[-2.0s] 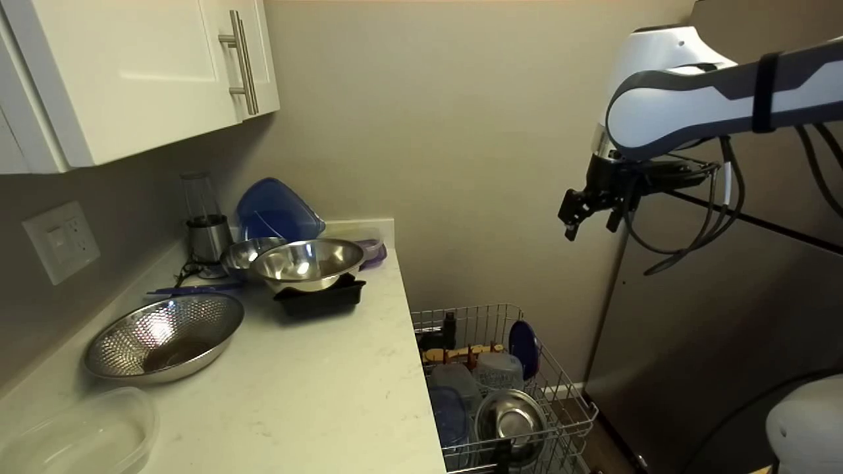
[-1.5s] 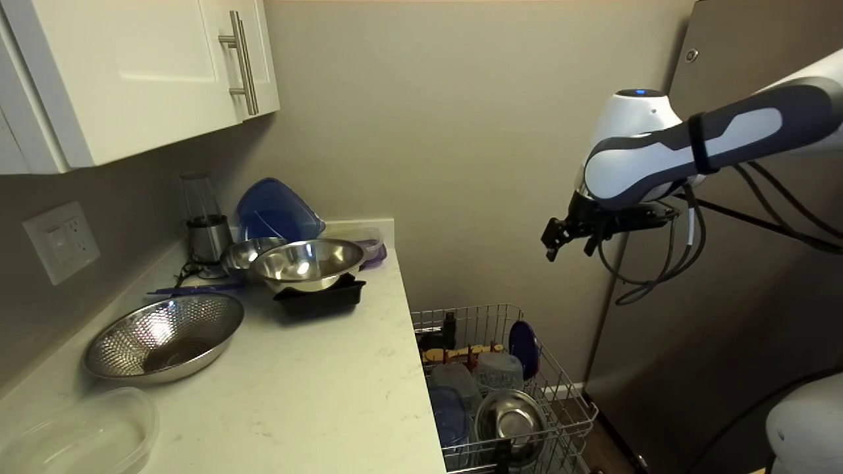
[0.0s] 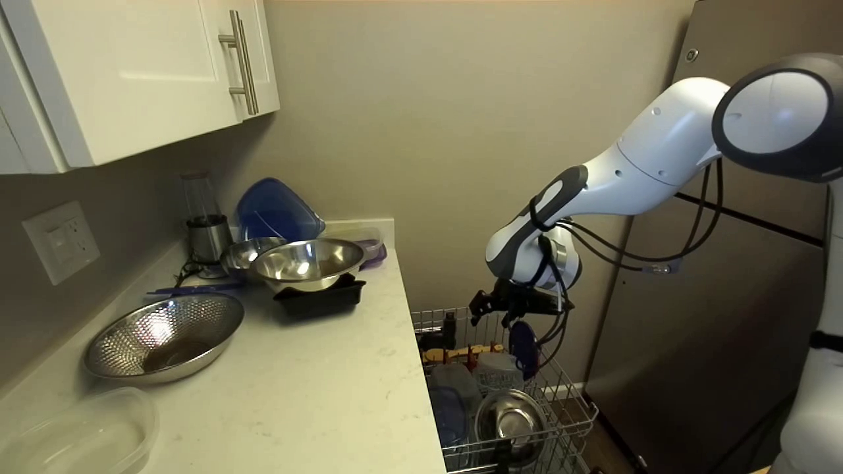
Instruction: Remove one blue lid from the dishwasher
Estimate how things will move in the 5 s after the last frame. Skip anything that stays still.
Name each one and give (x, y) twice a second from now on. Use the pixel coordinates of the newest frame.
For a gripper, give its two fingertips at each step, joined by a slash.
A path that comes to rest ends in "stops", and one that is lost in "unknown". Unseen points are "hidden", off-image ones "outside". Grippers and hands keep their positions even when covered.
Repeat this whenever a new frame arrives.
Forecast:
gripper: (502, 326)/(474, 324) (497, 326)/(469, 324) (495, 326)/(467, 324) (486, 334)/(461, 326) (472, 365)/(451, 357) (458, 383)/(439, 379) (456, 388)/(438, 385) (454, 392)/(437, 388) (455, 393)/(441, 384) (459, 389)/(446, 378) (451, 397)/(438, 388)

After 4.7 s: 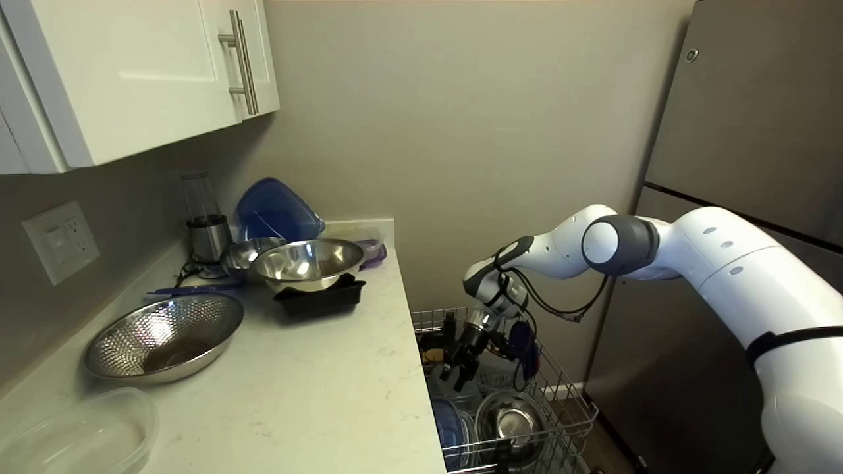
blue square plastic lid: (439, 433) (439, 433) (439, 433) (439, 433) (439, 434) (439, 431) (433, 411) (433, 379) (432, 348) (431, 322) (429, 309)
gripper: (457, 391)/(444, 381) (448, 398)/(436, 390) (440, 404)/(430, 396) (442, 408)/(434, 397) (441, 409)/(437, 401) (438, 405)/(437, 403) (436, 384)/(435, 383) (442, 351)/(441, 350) (453, 326)/(452, 325) (451, 305)/(449, 305) (445, 292)/(443, 293)

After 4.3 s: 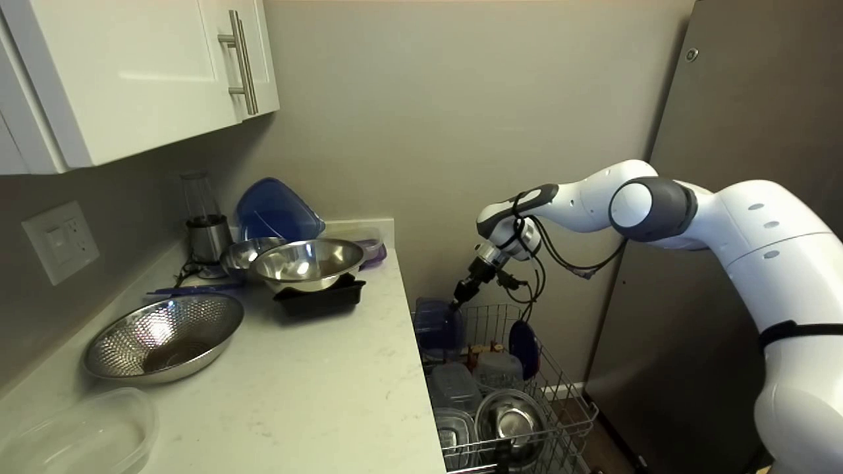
blue square plastic lid: (432, 327) (430, 314) (427, 301) (427, 282) (416, 274) (404, 278) (394, 287) (377, 313) (370, 327) (363, 336) (360, 345)
gripper: (453, 311)/(452, 311) (447, 296)/(445, 296) (443, 284)/(441, 285) (444, 266)/(443, 268) (431, 253)/(430, 255) (429, 249)/(429, 250) (418, 263)/(418, 263) (403, 286)/(404, 284) (395, 301)/(396, 299) (389, 308)/(390, 306) (383, 315)/(385, 313)

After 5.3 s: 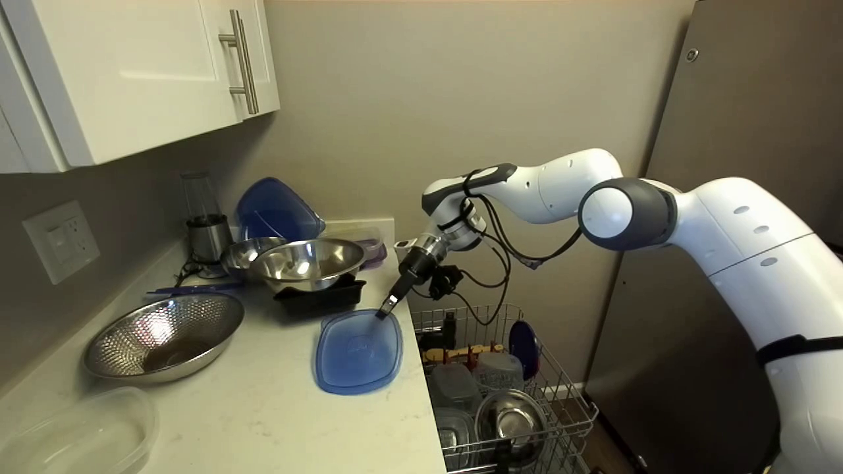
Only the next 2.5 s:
gripper: (380, 319)/(384, 314) (379, 318)/(386, 309) (378, 298)/(379, 296) (394, 287)/(392, 287) (413, 286)/(410, 287) (424, 287)/(422, 288)

